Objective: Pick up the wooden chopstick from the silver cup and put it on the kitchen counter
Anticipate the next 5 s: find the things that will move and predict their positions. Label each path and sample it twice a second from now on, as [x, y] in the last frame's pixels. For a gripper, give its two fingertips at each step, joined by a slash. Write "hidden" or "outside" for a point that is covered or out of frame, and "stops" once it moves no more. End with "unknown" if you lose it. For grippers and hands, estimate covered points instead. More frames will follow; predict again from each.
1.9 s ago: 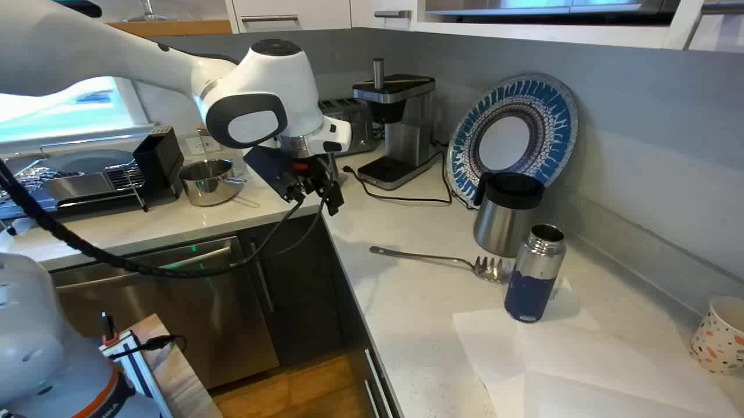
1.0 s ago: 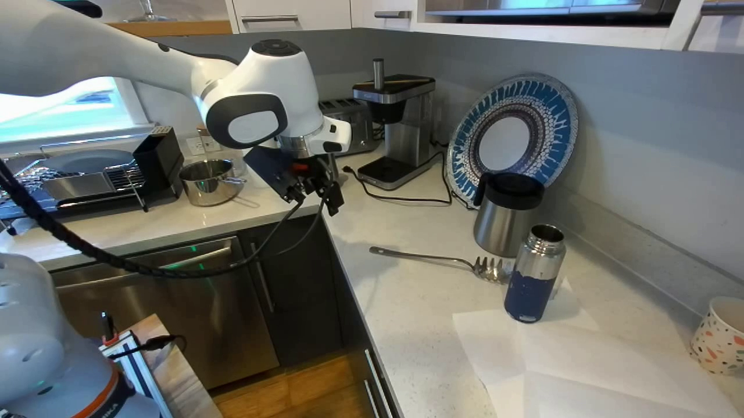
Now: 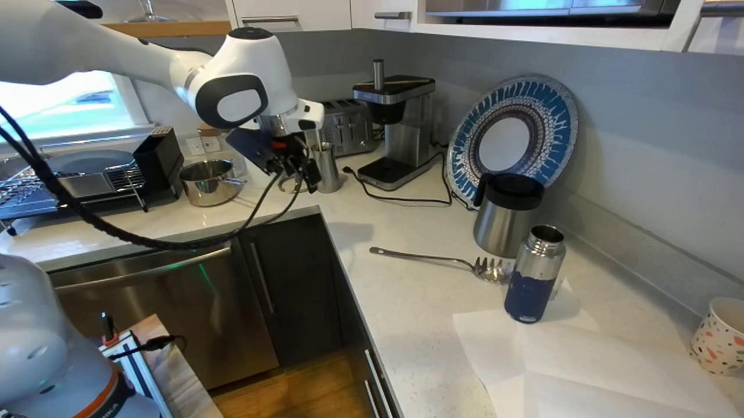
gripper: [315, 192]/[293, 176] [297, 162]/[281, 147] [311, 141]/[293, 131] [314, 135]/[295, 127] [320, 135]/[297, 131] [325, 135]/[300, 134] [325, 133]/[302, 133] [322, 135]/[310, 136] [322, 135]/[312, 136] [319, 135]/[317, 136] [320, 118]/[318, 118]

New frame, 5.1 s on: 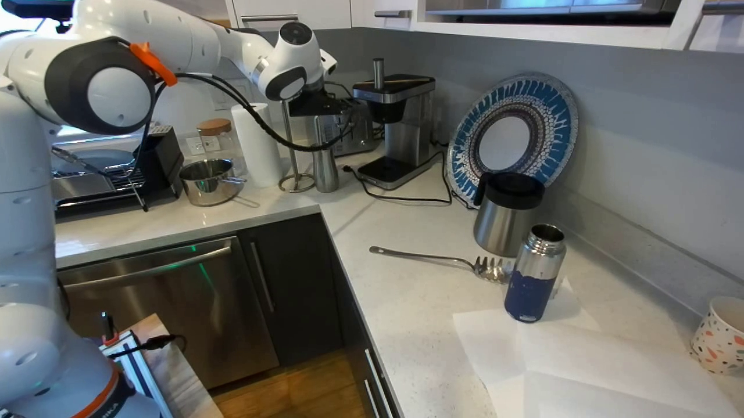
wooden chopstick: [322, 142] [318, 121] [320, 111] [340, 120] [370, 142] [381, 147] [391, 151] [408, 168] [425, 187] [441, 207] [452, 221]
gripper: [320, 114]/[318, 114] [315, 84]/[312, 84] [312, 70]/[310, 71] [329, 84]/[327, 85] [362, 114]/[360, 115] [366, 127]/[364, 128] [380, 124]/[378, 125] [402, 137]/[400, 138] [415, 162]/[414, 164] [424, 179]/[422, 181] [434, 195]/[432, 197]

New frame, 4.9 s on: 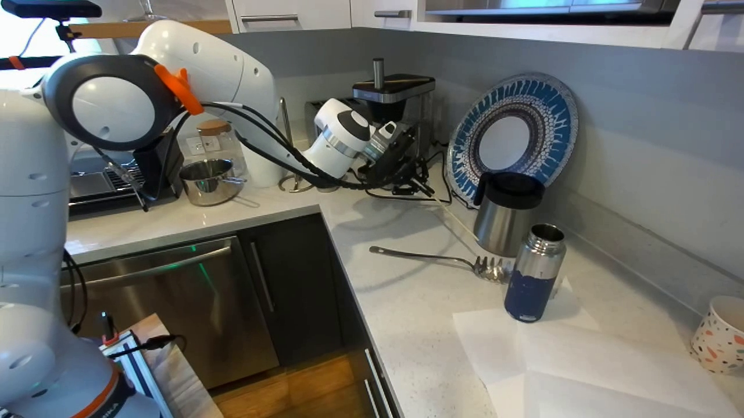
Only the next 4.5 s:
wooden chopstick: [451, 219] [457, 230] [460, 239] [465, 248] [471, 253] [474, 261] stops
gripper: [433, 193]/[431, 195] [440, 203]/[438, 205] [444, 210]/[442, 212] [449, 219]/[447, 221] [455, 219]/[453, 221] [460, 219]/[456, 222] [466, 210]/[448, 224] [451, 201]/[423, 217] [417, 169]/[386, 175] [399, 161]/[370, 156]

